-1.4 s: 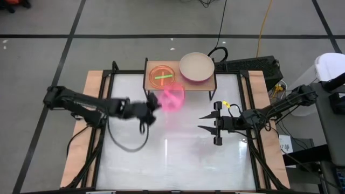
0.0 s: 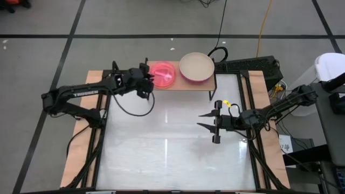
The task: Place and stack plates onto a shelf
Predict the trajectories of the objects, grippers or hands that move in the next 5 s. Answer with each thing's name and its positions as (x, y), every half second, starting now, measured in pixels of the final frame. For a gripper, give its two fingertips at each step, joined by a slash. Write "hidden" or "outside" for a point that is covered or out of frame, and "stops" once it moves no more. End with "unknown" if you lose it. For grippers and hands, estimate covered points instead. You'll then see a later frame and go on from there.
robot's left gripper: (154, 76)/(153, 79) (139, 79)/(139, 82) (119, 92)/(119, 92) (120, 98)/(120, 99) (128, 103)/(128, 103) (131, 107)/(131, 107) stops
robot's right gripper: (197, 122)/(198, 116) (201, 121)/(202, 115) (212, 116)/(212, 111) (218, 109)/(218, 109) (215, 115)/(215, 115) stops

